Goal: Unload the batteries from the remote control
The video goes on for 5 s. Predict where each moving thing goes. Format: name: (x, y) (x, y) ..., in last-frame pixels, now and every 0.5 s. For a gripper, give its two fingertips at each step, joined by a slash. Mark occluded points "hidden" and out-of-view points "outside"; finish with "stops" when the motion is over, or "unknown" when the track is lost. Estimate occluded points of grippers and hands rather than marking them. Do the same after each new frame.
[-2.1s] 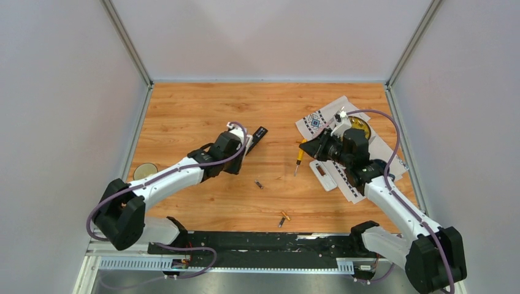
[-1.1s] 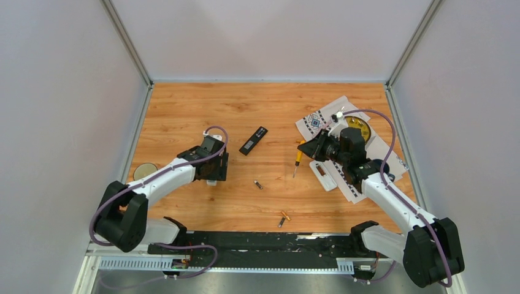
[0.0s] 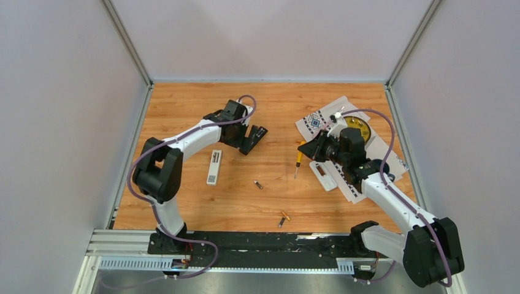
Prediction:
black remote control: (253, 141) (253, 141) (253, 141) (249, 150) (250, 167) (251, 174) (251, 172) (252, 165) (271, 180) (279, 191) (271, 195)
robot's left gripper: (230, 143)/(248, 149) (238, 144)/(251, 150) (244, 147)/(251, 152) (240, 156)/(246, 160) (239, 177)/(245, 181) (238, 178)/(250, 185) (244, 177)/(248, 180) (241, 167)/(247, 171) (267, 185)/(273, 190) (271, 192)/(276, 198) (259, 195)/(267, 204)

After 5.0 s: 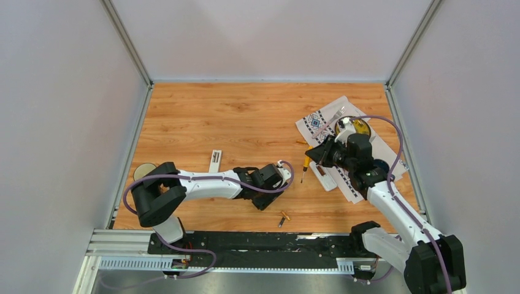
yellow-handled screwdriver: (305, 165) (305, 166) (299, 168) (297, 167) (292, 165) (292, 160) (290, 158) (288, 158) (276, 158) (267, 159) (264, 162)
robot's left gripper: (259, 195)/(266, 204) (256, 196)/(265, 207) (253, 194)/(261, 204) (255, 195)/(261, 202) (255, 195)/(260, 202) (257, 178)/(270, 191) (271, 159)/(282, 170) (291, 167)/(291, 167) (276, 167)/(276, 167) (265, 166)/(265, 166) (265, 171)/(265, 171)
robot's right gripper: (307, 152)/(309, 153) (306, 153)/(307, 153) (299, 156)/(301, 156) (297, 155)/(299, 155) (292, 154)/(293, 154) (293, 147)/(295, 147) (290, 146)/(291, 145) (288, 146)/(289, 145) (284, 142)/(292, 131) (278, 141)/(281, 131) (267, 146)/(269, 143)

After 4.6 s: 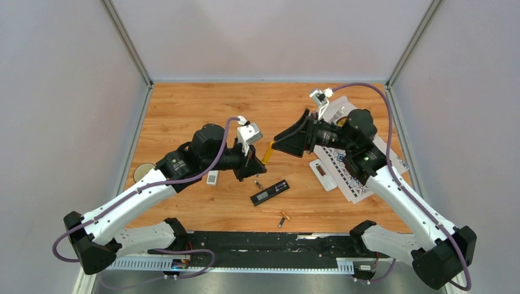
yellow-handled screwdriver: (265, 159) (264, 163) (263, 165) (264, 167) (265, 168) (265, 168) (265, 168) (268, 163) (288, 154) (297, 161) (298, 162)
robot's left gripper: (266, 169)/(266, 169) (264, 172)/(264, 172) (263, 174)/(263, 174) (270, 163)/(272, 166) (273, 166)/(273, 166) (271, 165)/(271, 165) (271, 166)/(272, 167) (256, 153)/(267, 170) (248, 176)/(260, 189) (252, 190)/(262, 203) (258, 192)/(263, 200)
robot's right gripper: (272, 144)/(275, 137) (266, 148)/(268, 145) (265, 152)/(266, 150) (265, 155)/(266, 153) (266, 155)/(274, 146) (270, 160)/(274, 152) (269, 157)/(270, 155) (270, 152)/(271, 151) (296, 144)/(297, 143) (302, 150)/(304, 151) (304, 152)/(305, 152)

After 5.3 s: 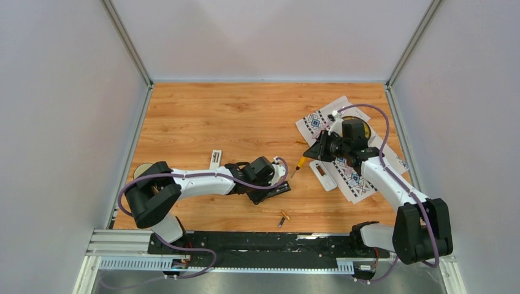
robot's right gripper: (305, 154)/(307, 154) (299, 161)/(301, 162) (300, 165)/(301, 166) (299, 164)/(300, 164) (298, 163)/(300, 163) (299, 160)/(301, 160) (297, 160)/(299, 161) (295, 159)/(297, 160) (294, 158)/(296, 158) stops

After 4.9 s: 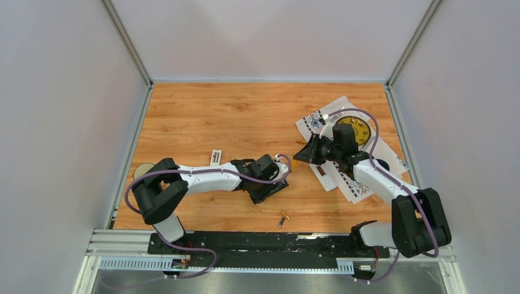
yellow-handled screwdriver: (294, 166) (293, 169) (291, 167) (288, 168) (286, 169) (288, 168) (288, 167) (287, 166) (282, 164) (277, 162) (274, 161)
robot's left gripper: (258, 194)/(263, 201) (258, 194)/(263, 201) (258, 194)/(263, 201) (258, 191)/(267, 201) (256, 186)/(266, 194) (255, 193)/(265, 200) (261, 201)/(268, 206) (264, 194)/(271, 199) (263, 178)/(263, 178) stops
robot's right gripper: (294, 157)/(295, 158) (289, 163)/(291, 163) (289, 160)/(291, 161) (289, 159)/(290, 160) (290, 159)/(291, 159) (292, 157)/(294, 158) (293, 157)/(294, 157) (292, 155)/(294, 156) (281, 148)/(283, 148) (280, 150)/(281, 150) (276, 151)/(277, 152)

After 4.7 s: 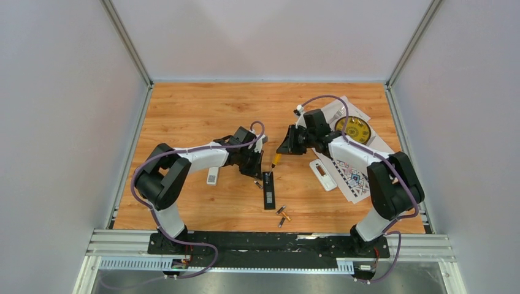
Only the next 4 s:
yellow-handled screwdriver: (275, 161) (273, 161) (271, 161) (266, 157) (265, 156) (271, 154) (282, 147) (289, 152) (292, 169)
robot's left gripper: (262, 178)/(262, 178) (262, 179)/(262, 179) (261, 179)/(261, 179) (258, 179)/(258, 179) (255, 170)/(259, 171) (241, 155)/(255, 158) (233, 143)/(247, 147) (219, 136)/(236, 142) (223, 137)/(239, 145)
robot's right gripper: (278, 151)/(280, 152) (275, 151)/(277, 152) (274, 151)/(275, 152) (268, 145)/(269, 146) (267, 147)/(269, 147) (275, 143)/(277, 143) (287, 134)/(289, 134) (292, 140)/(294, 140) (291, 156)/(299, 158)

